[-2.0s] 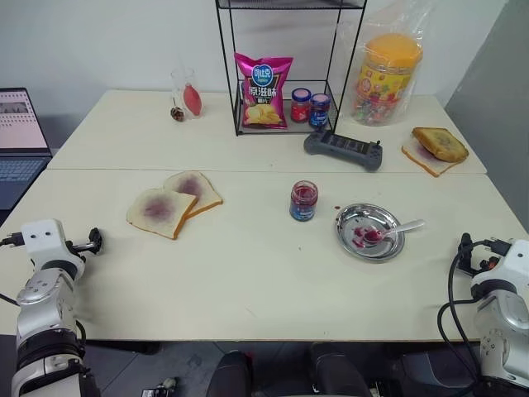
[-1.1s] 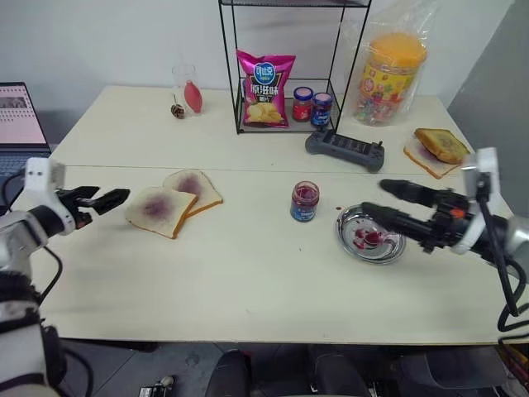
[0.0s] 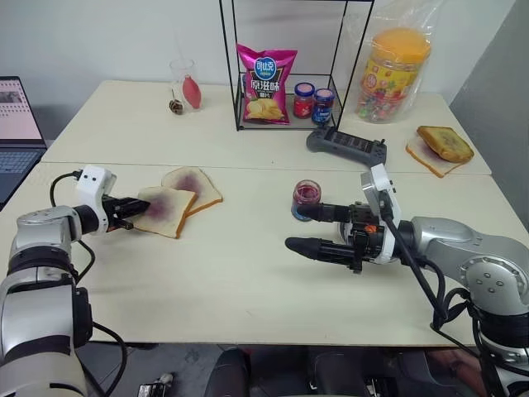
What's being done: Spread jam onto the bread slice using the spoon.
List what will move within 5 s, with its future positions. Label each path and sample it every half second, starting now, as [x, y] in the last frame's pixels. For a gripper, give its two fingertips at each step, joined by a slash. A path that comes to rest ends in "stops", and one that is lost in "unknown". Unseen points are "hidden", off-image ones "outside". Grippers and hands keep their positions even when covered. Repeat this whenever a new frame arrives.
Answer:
white bread slice: [163, 211] [164, 198] [234, 215] [282, 260] [280, 256] stops
metal spoon: hidden hidden hidden [397, 233] [399, 233] [399, 233] [398, 233] [392, 231] [390, 230] [390, 229] [384, 220]
left gripper: [150, 203]/[147, 206] [140, 179]/[137, 182] [219, 182]/[217, 184] [275, 227]/[276, 231] [271, 222]/[272, 229] [272, 209]/[272, 228] [281, 188]/[282, 226] [305, 207]/[316, 248] [304, 209]/[316, 249] [304, 209]/[317, 250] [295, 210]/[309, 248]
right gripper: [285, 241]/[297, 210] [294, 237]/[306, 206] [327, 275]/[331, 237] [333, 272]/[344, 240] [336, 267]/[348, 236] [352, 262]/[367, 239] [407, 238]/[428, 237] [415, 228]/[411, 213] [408, 224]/[403, 207] [405, 220]/[404, 211] [399, 209]/[398, 201]

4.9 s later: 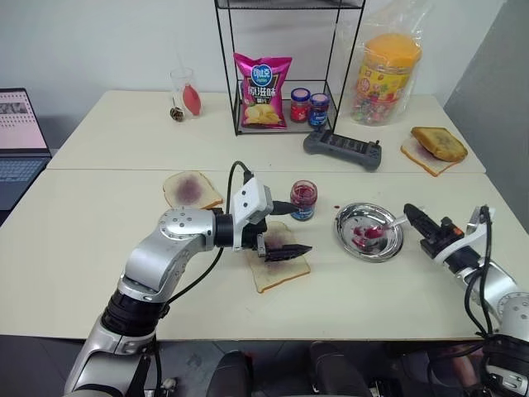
metal spoon: [391, 224] [358, 201] [324, 178] [309, 184] [306, 187] [310, 180] [312, 176] [314, 173] [316, 171] [313, 167] [297, 175]
left gripper: [299, 208]/[312, 247] [280, 214]/[297, 248] [260, 220]/[282, 250] [256, 219]/[279, 248] [257, 216]/[279, 245] [256, 215]/[278, 243] [257, 213]/[279, 241] [258, 211]/[279, 240] [257, 212]/[278, 240] [251, 216]/[272, 246] [237, 240]/[256, 275]
right gripper: [407, 214]/[406, 206] [369, 187]/[368, 179] [332, 160]/[330, 153] [306, 168]/[306, 163] [301, 172]/[302, 168] [310, 165]/[310, 160] [317, 161]/[316, 155] [322, 158]/[320, 151] [326, 155]/[324, 149] [326, 150]/[324, 143] [302, 156]/[301, 149]

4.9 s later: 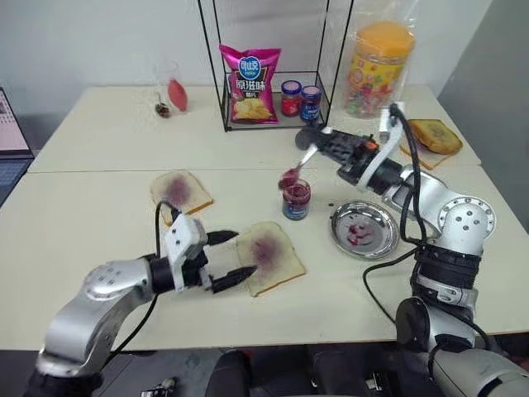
metal spoon: [303, 162] [273, 226] [267, 243] [268, 246] [269, 245] [272, 245] [269, 257] [270, 249] [271, 237] [271, 230] [273, 231]
left gripper: [239, 233]/[257, 267] [230, 268]/[254, 305] [226, 278]/[252, 315] [227, 280]/[254, 316] [228, 281]/[255, 316] [226, 284]/[253, 318] [228, 279]/[256, 314] [230, 278]/[258, 313] [232, 279]/[260, 313] [233, 277]/[262, 311] [235, 274]/[264, 309]
right gripper: [311, 142]/[310, 136] [265, 209]/[267, 204] [258, 233]/[261, 227] [261, 242]/[263, 234] [263, 243]/[264, 235] [265, 244]/[266, 237] [262, 256]/[263, 248] [263, 242]/[264, 236] [265, 222]/[265, 217] [265, 211]/[265, 207] [266, 210]/[266, 206]

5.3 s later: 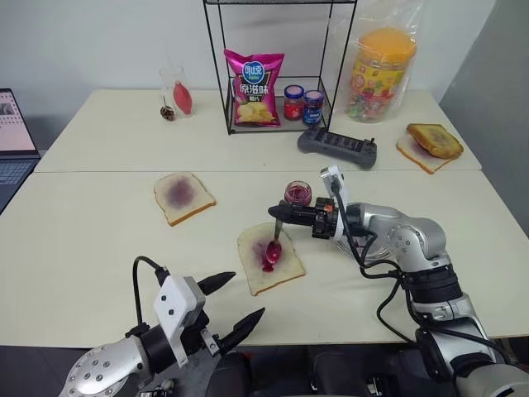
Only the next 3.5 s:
metal spoon: [277, 235] [275, 237] [291, 206] [348, 205] [392, 212] [392, 220] [389, 223] [384, 226]
left gripper: [236, 273]/[265, 308] [239, 272]/[267, 307] [240, 267]/[266, 303] [252, 248]/[269, 288] [268, 233]/[278, 276] [272, 228]/[282, 269] [268, 221]/[279, 261] [264, 211]/[275, 251]
right gripper: [269, 213]/[269, 209] [266, 215]/[267, 212] [286, 184]/[286, 180] [349, 181]/[349, 176] [402, 196]/[401, 188] [404, 212]/[398, 195] [406, 217]/[394, 190] [407, 218]/[396, 192]

